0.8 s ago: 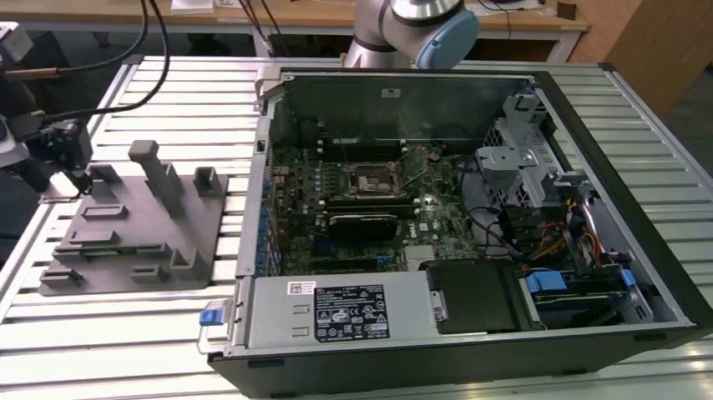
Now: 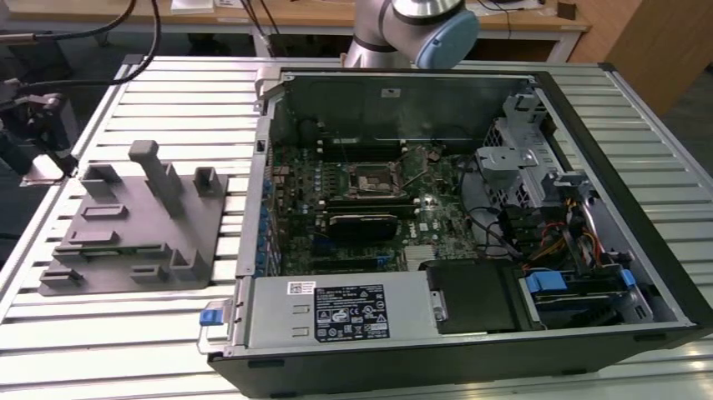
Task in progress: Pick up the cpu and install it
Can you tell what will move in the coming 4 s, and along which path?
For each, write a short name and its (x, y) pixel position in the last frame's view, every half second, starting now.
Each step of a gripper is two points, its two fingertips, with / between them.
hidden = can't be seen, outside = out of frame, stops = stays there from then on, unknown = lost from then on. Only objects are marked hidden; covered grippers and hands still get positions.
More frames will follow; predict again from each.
silver CPU chip: (43, 169) (32, 158) (21, 148) (14, 137) (7, 126) (0, 116) (9, 116) (18, 117) (27, 117)
gripper: (76, 177)/(40, 178) (66, 165)/(28, 166) (58, 154)/(18, 156) (48, 143)/(7, 144) (38, 130)/outside (36, 128)/outside (39, 128)/outside (53, 128)/(10, 129) (68, 128)/(26, 129)

